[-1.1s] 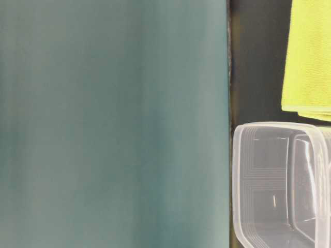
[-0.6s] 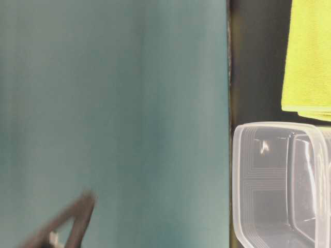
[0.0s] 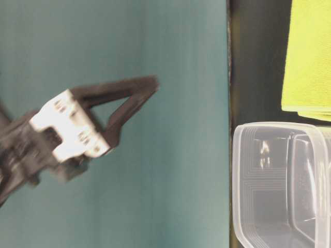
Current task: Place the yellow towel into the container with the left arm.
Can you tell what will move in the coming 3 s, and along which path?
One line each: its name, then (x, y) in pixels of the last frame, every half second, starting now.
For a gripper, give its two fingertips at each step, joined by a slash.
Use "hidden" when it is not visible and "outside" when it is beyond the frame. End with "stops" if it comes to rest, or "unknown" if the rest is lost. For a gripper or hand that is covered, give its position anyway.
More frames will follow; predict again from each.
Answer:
yellow towel: (311, 58) (311, 58) (313, 57) (292, 56) (173, 78) (157, 174) (183, 187)
black and white robot gripper: (157, 84)/(155, 79) (260, 52)/(259, 48) (330, 46)/(330, 44) (294, 56)/(294, 54) (150, 81)/(148, 77) (139, 187)/(137, 183) (166, 201)/(164, 197)

